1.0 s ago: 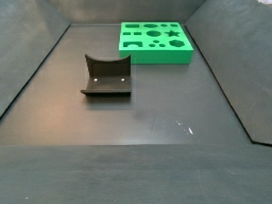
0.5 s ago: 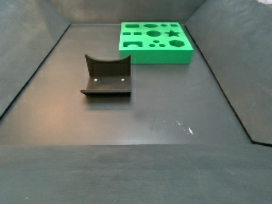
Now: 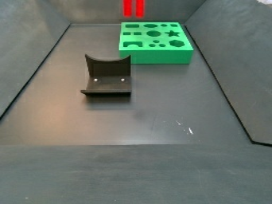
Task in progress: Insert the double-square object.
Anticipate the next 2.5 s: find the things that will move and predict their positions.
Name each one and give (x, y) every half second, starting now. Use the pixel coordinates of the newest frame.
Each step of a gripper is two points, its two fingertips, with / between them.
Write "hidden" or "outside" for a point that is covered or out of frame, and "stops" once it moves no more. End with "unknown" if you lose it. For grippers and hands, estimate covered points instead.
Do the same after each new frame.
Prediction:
red double-square peg: (134, 3) (133, 8) (132, 13) (130, 17) (131, 23) (131, 28)
robot gripper: outside outside outside (119, 14)/(142, 14) (120, 20)/(142, 20) (120, 26)/(142, 26)

